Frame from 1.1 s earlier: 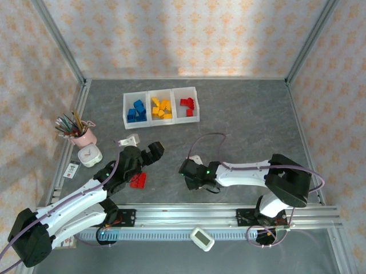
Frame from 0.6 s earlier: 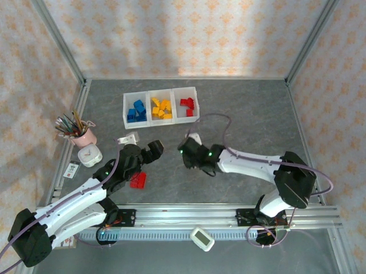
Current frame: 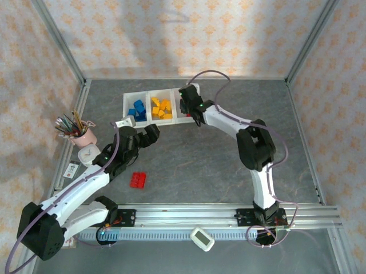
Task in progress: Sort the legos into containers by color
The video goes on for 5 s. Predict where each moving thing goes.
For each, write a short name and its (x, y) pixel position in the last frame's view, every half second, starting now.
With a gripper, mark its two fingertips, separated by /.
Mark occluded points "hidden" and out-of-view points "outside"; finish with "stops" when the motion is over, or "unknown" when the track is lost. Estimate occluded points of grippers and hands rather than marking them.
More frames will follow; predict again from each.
red lego brick: (141, 180) (141, 180) (141, 180) (141, 180) (141, 180) (141, 180) (144, 177) (156, 155) (175, 117) (182, 105) (181, 110)
robot's left gripper: (137, 134)/(154, 127) (136, 133)/(153, 125) (125, 140)/(142, 132) (117, 149)/(135, 139) (114, 153)/(131, 142) (113, 153)/(131, 142) (113, 153)/(131, 142) (115, 149)/(133, 138) (128, 138)/(146, 128) (131, 132)/(149, 122) (120, 133)/(138, 123)
robot's right gripper: (185, 104)/(191, 104) (181, 103)/(192, 103) (161, 146)/(175, 139) (147, 181)/(156, 163) (142, 187)/(149, 168) (139, 188)/(145, 169) (140, 185)/(143, 172) (158, 155)/(164, 144) (182, 103)/(192, 99) (179, 101)/(194, 97) (167, 125)/(181, 119)

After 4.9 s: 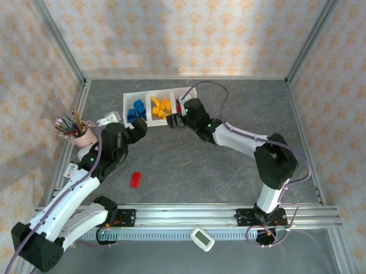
red lego brick: (135, 180) (135, 180) (135, 180) hidden hidden hidden hidden (181, 106) stops
robot's left gripper: (123, 131)/(141, 121) (108, 145)/(125, 133) (95, 154)/(112, 139) (94, 156)/(110, 140) (94, 156)/(111, 141) (97, 154)/(114, 140) (117, 145)/(133, 133) (127, 135)/(144, 125) (98, 132)/(118, 122) (100, 132)/(120, 125) (100, 128)/(121, 123)
robot's right gripper: (170, 116)/(186, 110) (149, 152)/(164, 145) (130, 174)/(147, 165) (131, 180)/(146, 171) (141, 180)/(148, 176) (149, 168)/(155, 165) (185, 107)/(191, 107) (178, 91)/(193, 91) (255, 106)/(275, 116) (251, 123)/(270, 129) (248, 125)/(267, 130)

